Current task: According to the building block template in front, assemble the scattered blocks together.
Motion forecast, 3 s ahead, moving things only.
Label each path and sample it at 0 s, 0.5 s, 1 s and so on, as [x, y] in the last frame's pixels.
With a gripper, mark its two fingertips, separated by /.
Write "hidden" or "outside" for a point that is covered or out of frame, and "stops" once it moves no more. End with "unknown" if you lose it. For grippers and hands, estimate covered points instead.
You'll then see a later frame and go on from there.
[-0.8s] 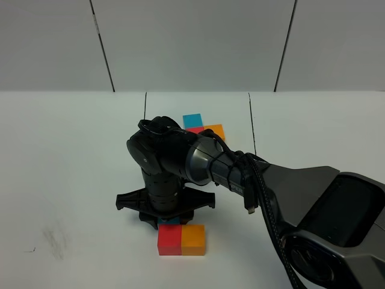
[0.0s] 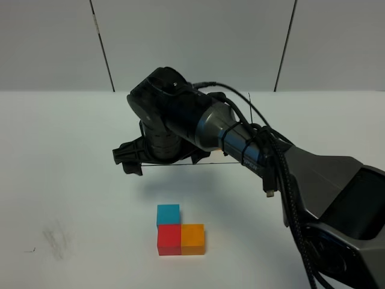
black robot gripper: [140, 175]/[194, 163] [247, 92]/[303, 76] outside outside outside outside outside

